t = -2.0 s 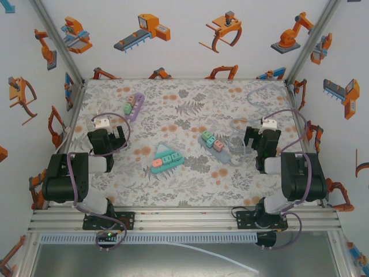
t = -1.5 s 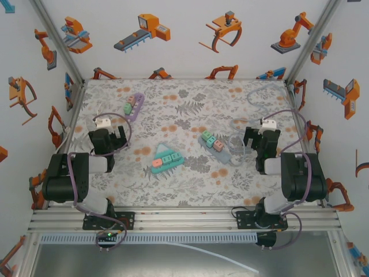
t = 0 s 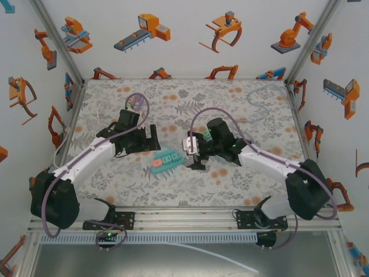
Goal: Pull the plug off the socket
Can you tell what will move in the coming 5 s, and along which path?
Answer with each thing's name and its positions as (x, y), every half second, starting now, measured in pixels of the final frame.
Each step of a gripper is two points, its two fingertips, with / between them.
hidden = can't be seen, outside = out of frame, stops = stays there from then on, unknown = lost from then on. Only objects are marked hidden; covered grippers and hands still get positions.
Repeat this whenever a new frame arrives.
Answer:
teal triangular power socket: (167, 160) (167, 160) (168, 160) (171, 160) (174, 159) (174, 159) stops
teal cube plug: (176, 157) (177, 159) (177, 160) (182, 159) (185, 158) (186, 158) stops
teal cube plug: (167, 160) (167, 160) (168, 160) (172, 161) (176, 161) (176, 161) stops
salmon cube plug: (157, 163) (157, 162) (157, 160) (162, 162) (165, 163) (165, 163) (166, 163) stops
robot's left gripper: (141, 141)/(158, 138) (153, 144)/(165, 144) (160, 142)/(171, 142) (165, 147)/(175, 146) (163, 141)/(174, 141) (165, 145)/(175, 146) (167, 145)/(176, 147) (169, 147)/(179, 149) stops
robot's right gripper: (182, 165)/(181, 144) (173, 162)/(171, 153) (176, 166)/(177, 155) (177, 162)/(178, 151) (184, 161)/(183, 148) (182, 162)/(180, 153) stops

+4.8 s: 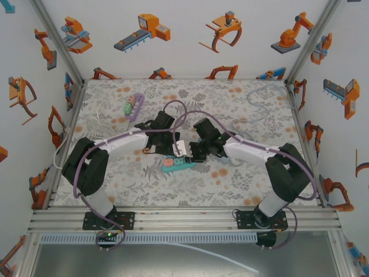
teal cube plug: (188, 159) (188, 159) (188, 159) (187, 153) (186, 145) (187, 140) (201, 152) (203, 171) (199, 174) (202, 175) (206, 176)
robot's left gripper: (170, 147)/(179, 148) (170, 147)/(178, 148) (170, 147)/(178, 148) (170, 146)/(178, 146) (170, 146)/(178, 146) (165, 142)/(175, 143) (166, 131)/(177, 134) (175, 155)/(183, 164) (173, 155)/(182, 167) (170, 152)/(181, 165) (163, 145)/(177, 157)
robot's right gripper: (182, 162)/(181, 156) (181, 162)/(180, 155) (182, 161)/(181, 155) (182, 161)/(181, 154) (181, 156)/(181, 150) (184, 134)/(187, 128) (208, 141)/(213, 141) (204, 161)/(208, 162) (200, 166)/(205, 167) (205, 166)/(212, 168) (214, 157)/(221, 156)

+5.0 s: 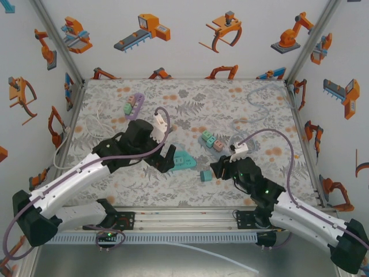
robot's left gripper: (162, 144)/(177, 155) (158, 125)/(173, 131) (156, 128)/(170, 132) (162, 137)/(174, 139) (167, 143)/(178, 145) (168, 143)/(179, 145) (168, 142)/(178, 144) (168, 142)/(179, 144) (172, 145)/(182, 147) stops
robot's right gripper: (213, 157)/(221, 155) (188, 159)/(190, 147) (176, 166)/(175, 152) (172, 165)/(171, 156) stops

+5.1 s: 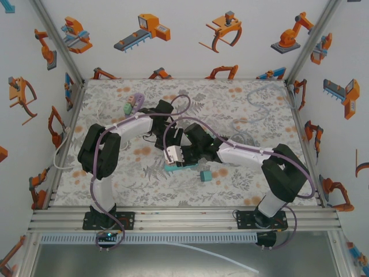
teal cube plug: hidden hidden hidden (197, 146) (207, 155) (206, 166) (206, 168) (208, 168) stops
robot's left gripper: (172, 144)/(181, 146) (171, 143)/(180, 145) (168, 142)/(179, 143) (169, 120)/(177, 122) (177, 136)/(179, 155) (174, 145)/(174, 167) (173, 142)/(174, 165) (169, 136)/(175, 157) (163, 126)/(172, 144) (163, 135)/(170, 157) (174, 145)/(177, 163)
robot's right gripper: (174, 164)/(172, 158) (171, 160)/(170, 153) (176, 148)/(178, 140) (200, 131)/(205, 129) (210, 148)/(214, 150) (207, 153)/(211, 155) (206, 157)/(211, 159) (212, 155)/(219, 158) (197, 132)/(205, 131) (178, 139)/(191, 135) (177, 144)/(189, 143)

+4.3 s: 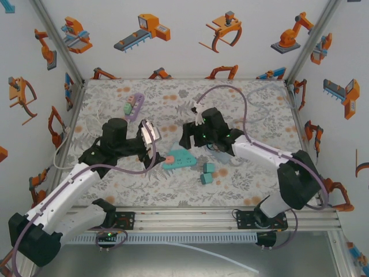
robot's left gripper: (161, 132)/(169, 154) (169, 141)/(174, 159) (176, 148)/(179, 165) (180, 152)/(180, 162) (179, 155)/(180, 162) (179, 155)/(179, 162) (177, 147)/(178, 154) (174, 138)/(177, 145) (166, 132)/(171, 135) (187, 151)/(192, 151) (189, 160)/(195, 160)
robot's right gripper: (180, 133)/(192, 130) (177, 143)/(190, 140) (177, 145)/(188, 143) (177, 145)/(187, 143) (175, 145)/(185, 143) (172, 145)/(182, 142) (172, 144)/(182, 141) (174, 145)/(186, 141) (179, 134)/(194, 130) (214, 126)/(231, 127) (219, 130)/(236, 131)

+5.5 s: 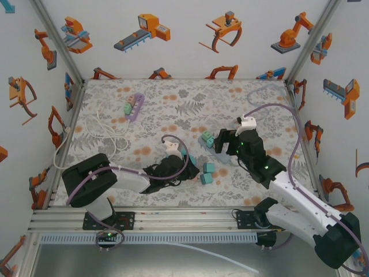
pale blue power strip with plugs: (214, 148) (214, 148) (214, 148) (213, 148) (209, 146) (190, 135) (175, 139) (171, 139) stops
robot's left gripper: (189, 163)/(197, 163) (180, 156)/(197, 160) (172, 150)/(187, 168) (164, 144)/(182, 159) (157, 135)/(176, 145) (140, 127)/(158, 130) (133, 119)/(150, 121) (132, 121)/(148, 122) (130, 124)/(147, 123) (134, 134)/(148, 129) (143, 135)/(152, 132)
robot's right gripper: (219, 131)/(237, 131) (214, 134)/(234, 132) (207, 137)/(225, 128) (210, 151)/(218, 144) (207, 149)/(211, 143) (188, 136)/(190, 128) (175, 142)/(175, 134) (171, 144)/(171, 136) (168, 142)/(167, 129) (169, 129)/(169, 114) (168, 131)/(170, 117)

